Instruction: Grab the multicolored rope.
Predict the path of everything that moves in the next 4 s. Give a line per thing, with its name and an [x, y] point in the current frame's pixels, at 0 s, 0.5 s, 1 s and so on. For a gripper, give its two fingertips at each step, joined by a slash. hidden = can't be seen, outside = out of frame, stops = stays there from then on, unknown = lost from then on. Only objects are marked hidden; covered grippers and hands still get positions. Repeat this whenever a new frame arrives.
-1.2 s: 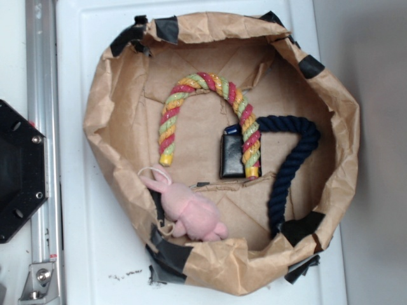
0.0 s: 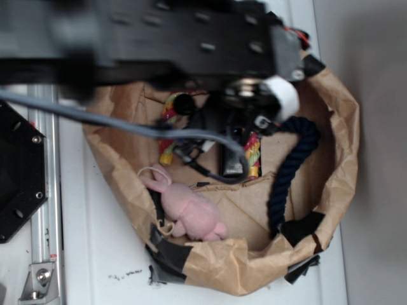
multicolored rope: [212, 119] [210, 119] [209, 119] [206, 120] [203, 120] [199, 120] [199, 119] [204, 117] [205, 125]
black box: [237, 152] [238, 152] [239, 151] [241, 152] [244, 154] [247, 156] stops
robot gripper: [202, 108]/[245, 94] [214, 122]/[257, 108] [226, 136]/[268, 122] [227, 136]/[265, 124] [222, 127]/[253, 118] [216, 118]/[241, 112] [216, 111]/[238, 105] [220, 109]/[242, 103] [212, 121]/[233, 109]

